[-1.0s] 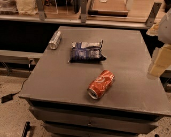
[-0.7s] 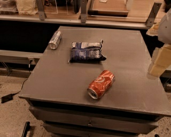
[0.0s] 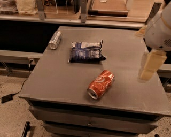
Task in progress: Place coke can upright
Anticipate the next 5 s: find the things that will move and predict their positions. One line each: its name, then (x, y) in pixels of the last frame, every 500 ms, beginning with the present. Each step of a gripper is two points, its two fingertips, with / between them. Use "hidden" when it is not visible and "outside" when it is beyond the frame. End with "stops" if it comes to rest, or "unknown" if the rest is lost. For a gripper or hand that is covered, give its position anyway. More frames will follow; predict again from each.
red coke can: (101, 85) (101, 85) (101, 85) (101, 85) (101, 85) (101, 85) (102, 85) (114, 81) (128, 73) (125, 70) (122, 67)
robot gripper: (135, 35)/(142, 81) (108, 46)/(128, 90) (93, 58)/(119, 98) (82, 70)/(113, 103) (82, 76)/(107, 102) (85, 81)/(102, 100) (87, 82)/(100, 98) (99, 76)/(111, 94) (110, 67)/(122, 87) (112, 63)/(123, 83) (113, 58)/(124, 78)

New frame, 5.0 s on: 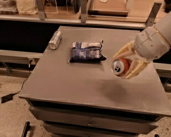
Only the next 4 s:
red coke can: (122, 67) (118, 64) (114, 62) (109, 61) (107, 61) (108, 67) (107, 71) (106, 72) (106, 74)
robot gripper: (113, 58)/(124, 78) (109, 55)/(120, 75) (105, 52)/(115, 72) (103, 48)/(107, 69) (102, 47)/(103, 67) (102, 53)/(103, 72) (102, 55)/(104, 77) (102, 54)/(104, 81) (102, 53)/(104, 86)

